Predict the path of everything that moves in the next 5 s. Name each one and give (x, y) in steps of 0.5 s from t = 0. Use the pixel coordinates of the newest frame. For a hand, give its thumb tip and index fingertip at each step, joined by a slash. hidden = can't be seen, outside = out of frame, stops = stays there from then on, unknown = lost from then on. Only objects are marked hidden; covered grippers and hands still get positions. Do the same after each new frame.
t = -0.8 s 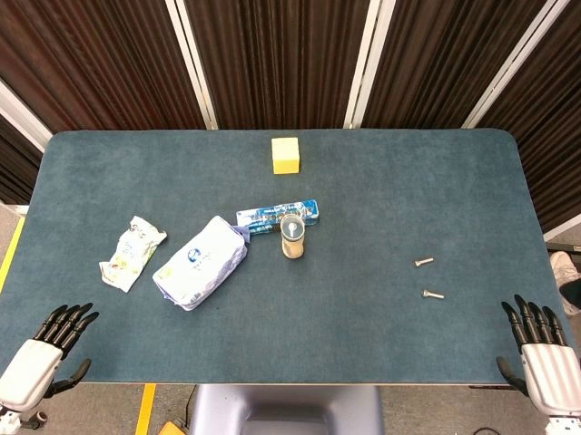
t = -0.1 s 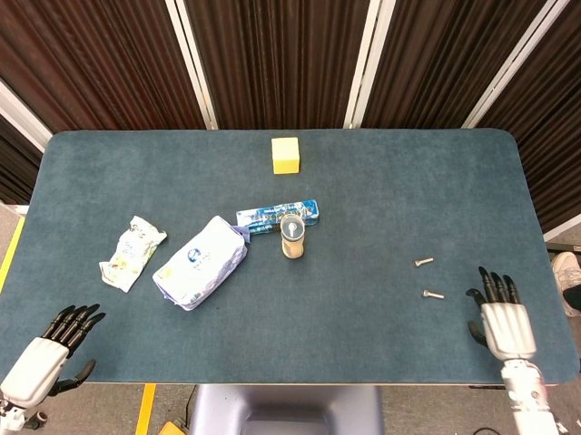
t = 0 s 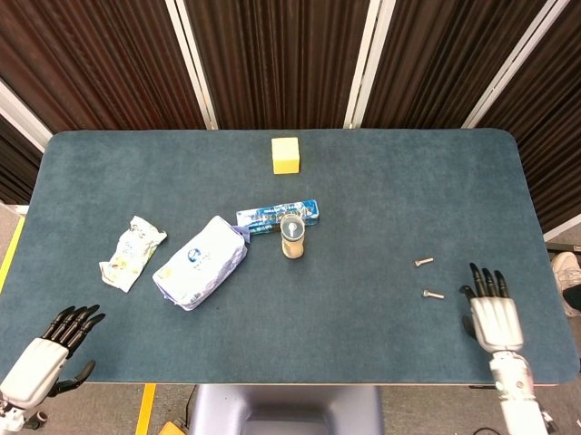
silver bolt: (433, 295) (433, 295) (433, 295) (432, 295) (437, 290) hidden (465, 291) (463, 293) hidden hidden (458, 295)
right robot hand: (465, 318)/(461, 290) (447, 305)/(446, 284) (441, 301)/(440, 285) (439, 299)/(438, 288) (444, 294)/(441, 281) (458, 291)/(454, 280) (468, 293)/(462, 284) (468, 295)/(463, 286) (466, 297)/(462, 287) (461, 296)/(454, 281) (455, 278)/(450, 256)

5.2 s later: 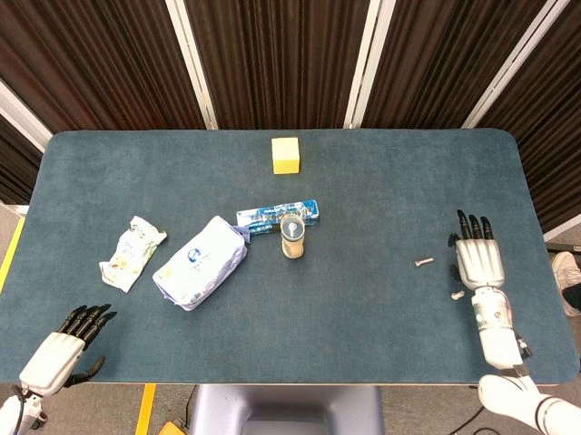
right robot hand: (452, 266)/(450, 243) (437, 266)/(432, 251) (427, 263)/(423, 249) (428, 262)/(425, 250) (437, 258)/(433, 247) (451, 256)/(445, 245) (457, 260)/(450, 249) (455, 261)/(448, 250) (454, 260)/(445, 249) (453, 260)/(441, 246) (443, 276)/(432, 239)

